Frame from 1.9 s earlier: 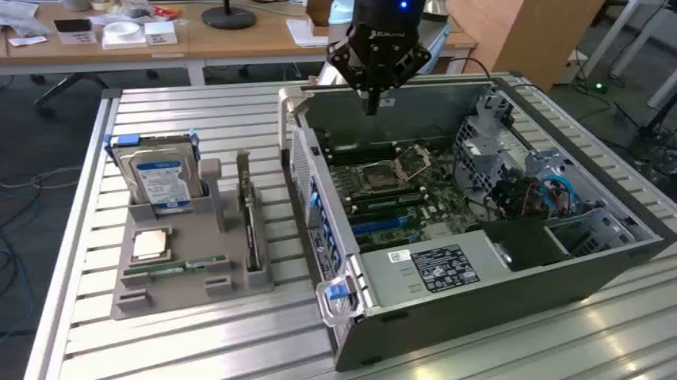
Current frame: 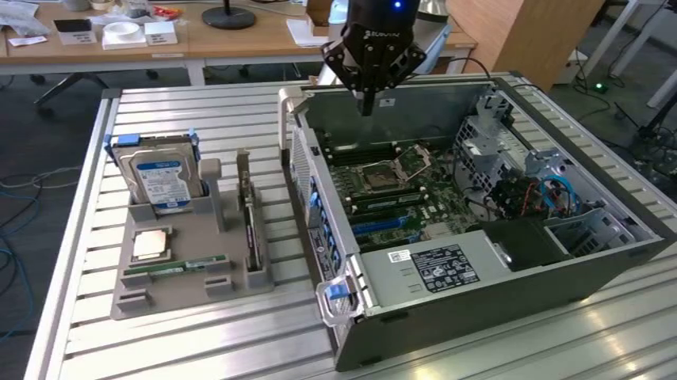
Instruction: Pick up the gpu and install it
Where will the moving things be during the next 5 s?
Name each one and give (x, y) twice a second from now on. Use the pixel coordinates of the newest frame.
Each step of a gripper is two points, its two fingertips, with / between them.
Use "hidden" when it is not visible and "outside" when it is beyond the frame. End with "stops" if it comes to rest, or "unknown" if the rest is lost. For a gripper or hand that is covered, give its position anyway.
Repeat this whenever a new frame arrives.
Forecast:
gripper: (363, 112)/(363, 112) (360, 112)/(359, 112) (356, 112)/(355, 112) (352, 113)/(351, 113) (348, 113)/(348, 113) (345, 113)/(345, 113) (341, 113)/(341, 113) (338, 114)/(337, 114) stops

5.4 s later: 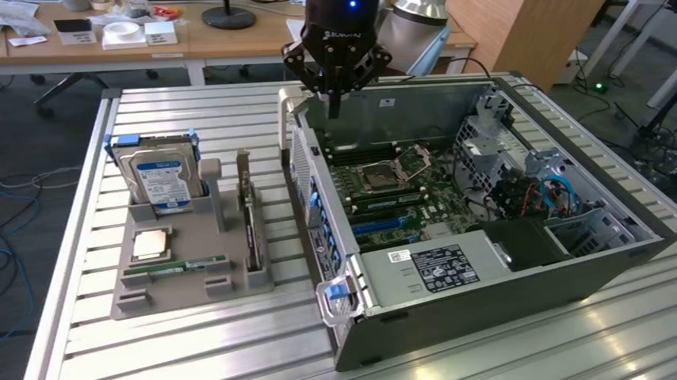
gripper: (331, 114)/(330, 115) (327, 115)/(327, 115) (325, 115)/(324, 115) (322, 115)/(321, 115) (318, 116)/(317, 116) (314, 116)/(314, 116) (313, 116)/(313, 116) (312, 116)/(312, 116) (310, 116)/(309, 116) stops

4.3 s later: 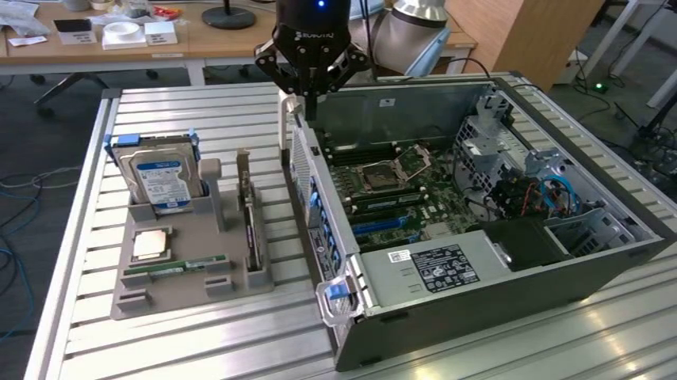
gripper: (308, 117)/(308, 117) (306, 117)/(305, 117) (303, 117)/(303, 117) (299, 117)/(299, 117) (295, 118)/(295, 118) (291, 118)/(290, 118) (287, 119)/(286, 119) (283, 119)/(283, 119) stops

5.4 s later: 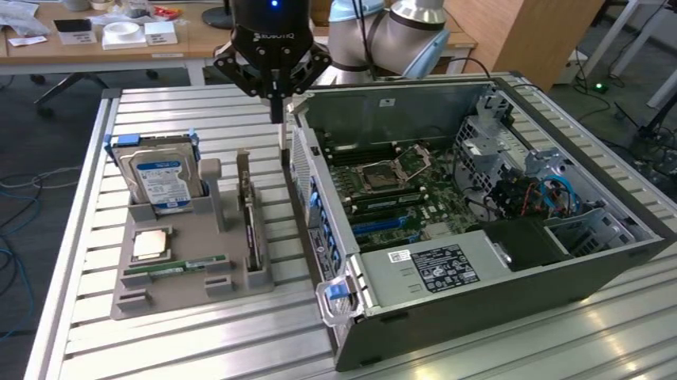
gripper: (276, 120)/(275, 120) (272, 120)/(271, 120) (270, 120)/(270, 120) (266, 120)/(266, 120) (259, 121)/(258, 121) (252, 122)/(251, 122) (249, 122)/(248, 122) (247, 122)/(247, 122) (243, 123)/(242, 123) stops

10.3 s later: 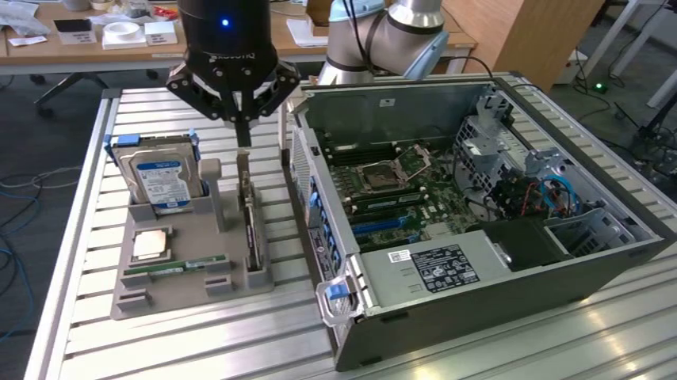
gripper: (244, 143)/(244, 143) (244, 145)/(243, 145) (240, 146)/(240, 146) (235, 147)/(235, 147) (232, 147)/(232, 147) (232, 147)/(232, 147) (232, 147)/(232, 147) (239, 147)/(225, 148) (246, 146)/(217, 148) (246, 148)/(218, 149) (247, 153)/(219, 155)

